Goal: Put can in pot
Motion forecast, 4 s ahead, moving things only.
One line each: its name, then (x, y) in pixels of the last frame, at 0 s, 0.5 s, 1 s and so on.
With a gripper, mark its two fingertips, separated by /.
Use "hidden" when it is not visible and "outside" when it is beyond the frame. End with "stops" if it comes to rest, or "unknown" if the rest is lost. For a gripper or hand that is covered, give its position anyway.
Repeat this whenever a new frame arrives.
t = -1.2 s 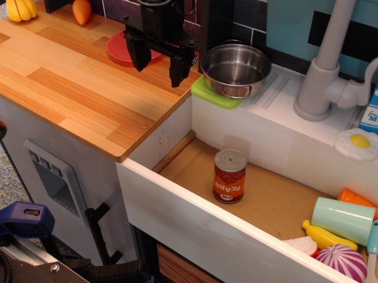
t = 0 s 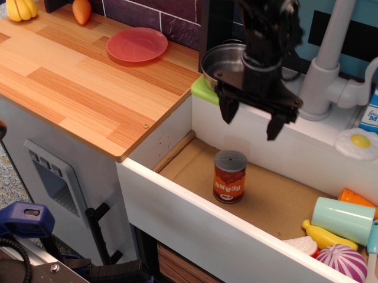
orange beans can: (229, 176) (229, 176) (229, 176) (228, 175) (225, 172) (224, 171) (215, 98) (212, 20) (231, 23)
black robot gripper: (228, 124)/(270, 140) (224, 138)/(264, 156) (213, 146)/(251, 165) (209, 156)/(245, 175) (205, 163)/(240, 179) (203, 169)/(238, 179) (197, 89)/(232, 104) (197, 6)/(230, 23) (219, 16)/(246, 29)

